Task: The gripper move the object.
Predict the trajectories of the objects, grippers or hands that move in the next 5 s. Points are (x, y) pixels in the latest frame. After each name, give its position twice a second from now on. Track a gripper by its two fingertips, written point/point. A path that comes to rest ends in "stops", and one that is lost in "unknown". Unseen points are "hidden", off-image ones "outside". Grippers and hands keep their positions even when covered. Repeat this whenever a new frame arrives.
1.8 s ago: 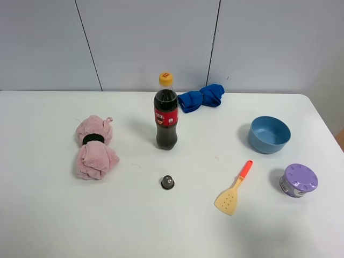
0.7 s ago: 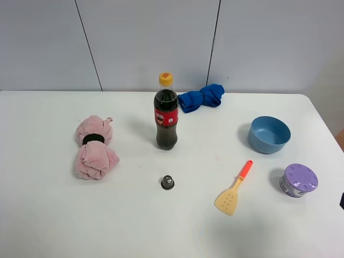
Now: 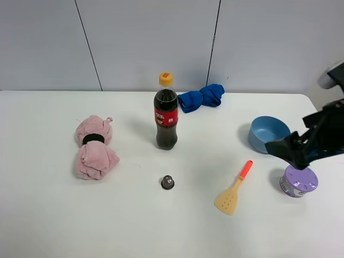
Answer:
black robot gripper: (268, 152)/(266, 144) (219, 153)/(215, 148) (201, 148)/(197, 143) (190, 141)/(186, 136) (181, 130)/(178, 126) (182, 125)/(178, 121) (182, 123)/(178, 118) (183, 129)/(179, 124) (177, 135)/(174, 131) (166, 136)/(171, 128) (158, 127)/(167, 118)

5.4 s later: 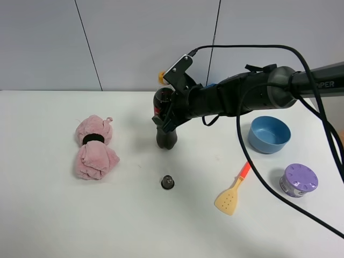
cola bottle with yellow cap: (166, 113) (170, 109) (210, 91) (251, 77) (273, 71) (267, 78) (263, 87) (260, 93) (257, 97) stops
black robot gripper: (153, 119)/(163, 108) (157, 114)/(168, 102) (196, 97)/(207, 87) (236, 82)/(247, 74) (258, 75)/(268, 69) (253, 81)/(263, 75) (250, 89)/(260, 82) (245, 91)/(256, 83) (241, 90)/(252, 82) (244, 88)/(253, 80) (258, 83)/(262, 74)

